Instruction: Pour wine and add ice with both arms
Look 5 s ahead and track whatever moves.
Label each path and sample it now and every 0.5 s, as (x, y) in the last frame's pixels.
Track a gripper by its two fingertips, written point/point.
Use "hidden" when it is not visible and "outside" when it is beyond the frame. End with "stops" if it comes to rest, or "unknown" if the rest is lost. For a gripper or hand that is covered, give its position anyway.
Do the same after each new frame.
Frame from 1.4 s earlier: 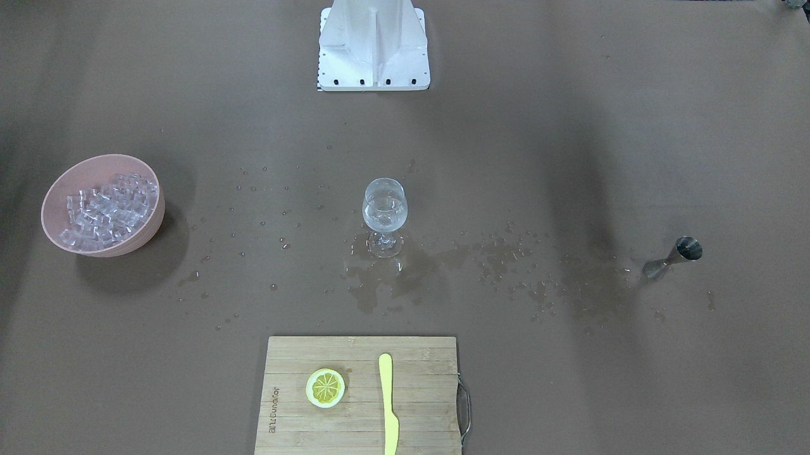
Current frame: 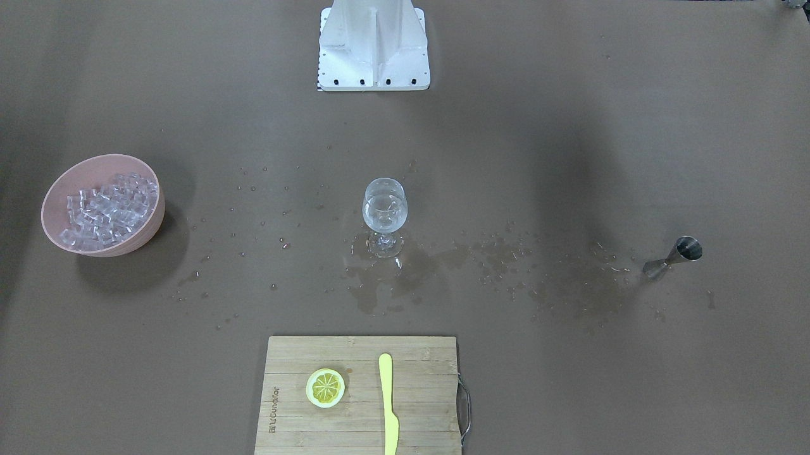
robot's left gripper: outside outside outside outside/(803, 205) outside/(762, 214) (795, 241)/(743, 221) (803, 252)/(750, 231) (793, 256)/(742, 236) (797, 250)/(745, 231) (792, 247)/(742, 228) (793, 243)/(743, 223)

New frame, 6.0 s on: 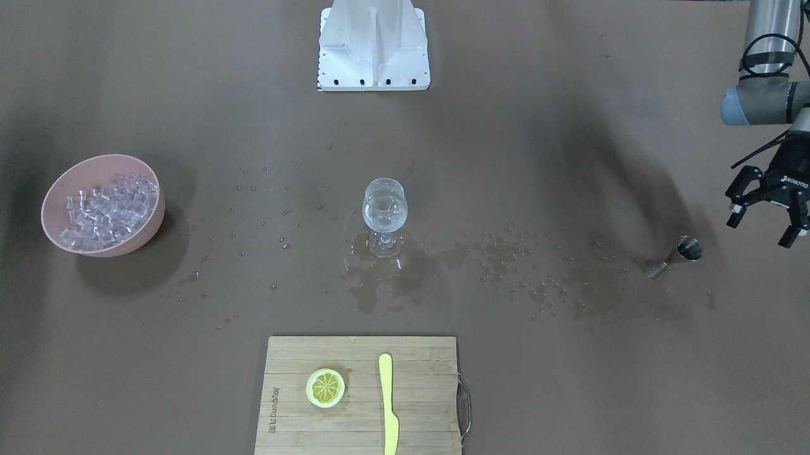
steel jigger: (673, 257) (673, 257) (673, 257) (673, 257) (673, 257) (673, 257) (673, 257) (673, 257) (664, 256) (653, 255) (616, 245)
robot's left gripper: (781, 247)/(733, 229) (778, 241)/(731, 222) (746, 248)/(701, 228) (711, 250)/(671, 233) (708, 263)/(666, 248) (695, 268)/(654, 254) (682, 268)/(647, 256) (678, 272)/(651, 263) (675, 279)/(662, 275) (661, 280)/(648, 276) (620, 269)/(607, 264)

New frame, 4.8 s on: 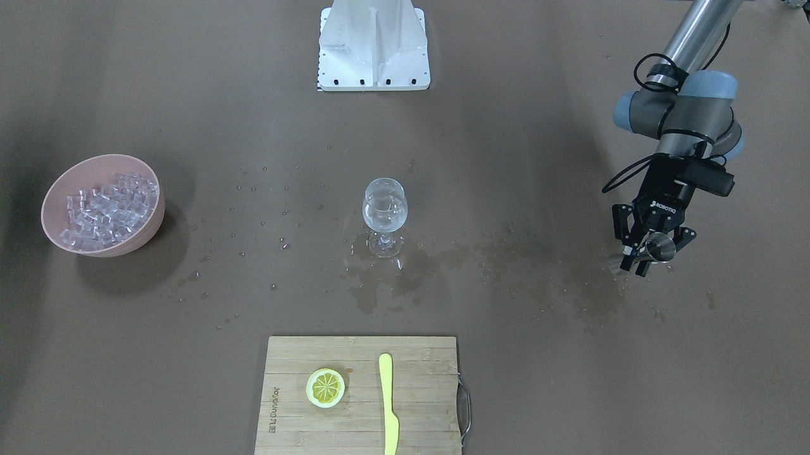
steel jigger: (645, 254) (556, 228) (486, 209) (464, 206) (441, 202) (422, 199) (420, 198) (418, 196) (425, 195) (433, 194) (483, 204)
robot's left gripper: (638, 276)/(625, 271) (567, 250)/(554, 244) (461, 230)/(449, 224) (434, 226)/(424, 222) (426, 220)/(420, 218) (427, 223)/(423, 220) (425, 221)/(424, 218) (423, 219)/(424, 215) (417, 213)/(420, 209) (435, 215)/(436, 211) (541, 240)/(532, 238)

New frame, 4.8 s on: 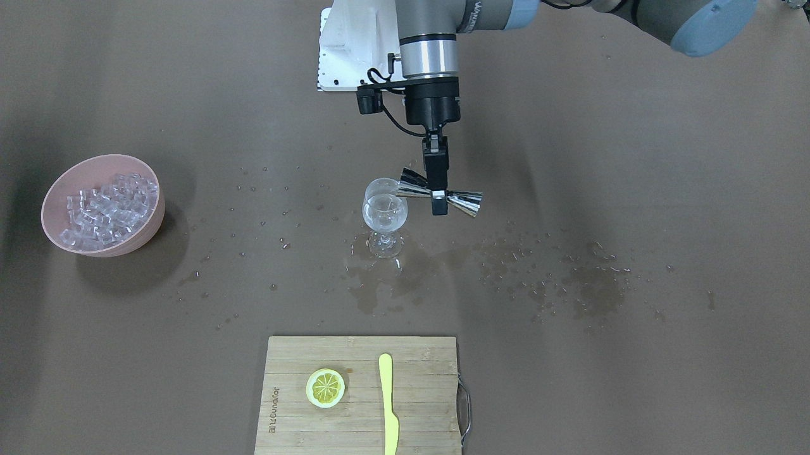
steel jigger: (438, 193) (575, 225) (644, 246) (668, 253) (679, 256) (676, 255) stops
robot's left gripper: (507, 231)/(501, 228) (593, 253)/(579, 250) (647, 274)/(632, 270) (674, 276)/(661, 273) (678, 277)/(665, 274) (687, 277)/(659, 269) (702, 269)/(656, 254) (717, 234)/(671, 216) (742, 218)/(698, 201) outside/(807, 196) outside
robot's right gripper: outside outside outside outside outside outside outside outside outside outside (68, 215)/(14, 226)

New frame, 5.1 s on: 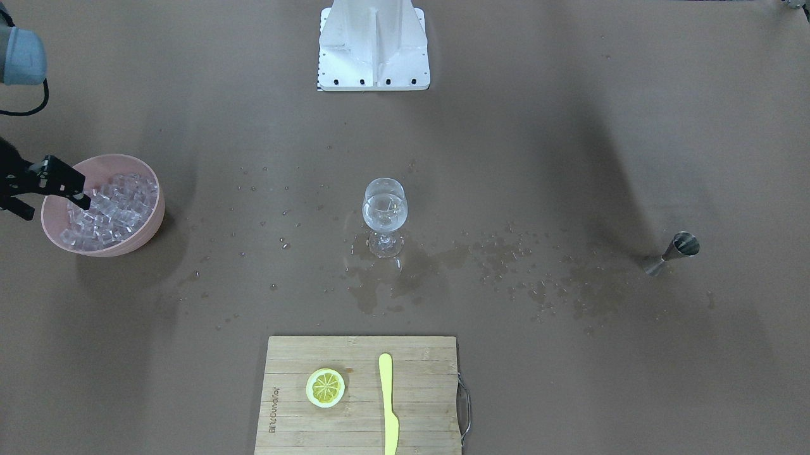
clear ice cube: (110, 210) (110, 210) (110, 210) (110, 210) (111, 210) (111, 210) (105, 207) (152, 202) (263, 193) (374, 184) (385, 195)
robot's right gripper: (88, 208)/(36, 218) (119, 195)/(71, 205) (128, 193)/(84, 205) (134, 197)/(93, 209) (130, 199)/(93, 211) (124, 206)/(109, 211) (115, 204)/(100, 209) (168, 182)/(152, 187) (330, 177)/(314, 179) (397, 183)/(381, 184) (400, 181)/(379, 183)

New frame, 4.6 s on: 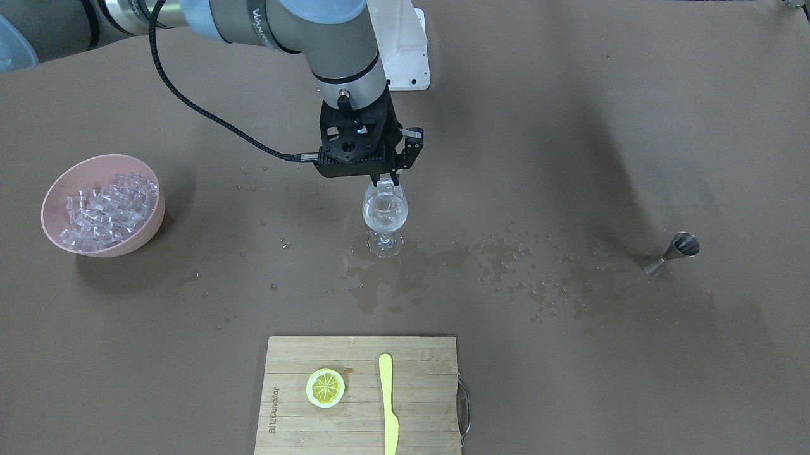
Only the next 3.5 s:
clear ice cube: (385, 183) (385, 196) (385, 209) stops
robot's right gripper: (397, 183)/(381, 184) (402, 181)/(377, 183) (399, 173)/(345, 178) (243, 191)/(187, 200) (5, 198)/outside outside stops

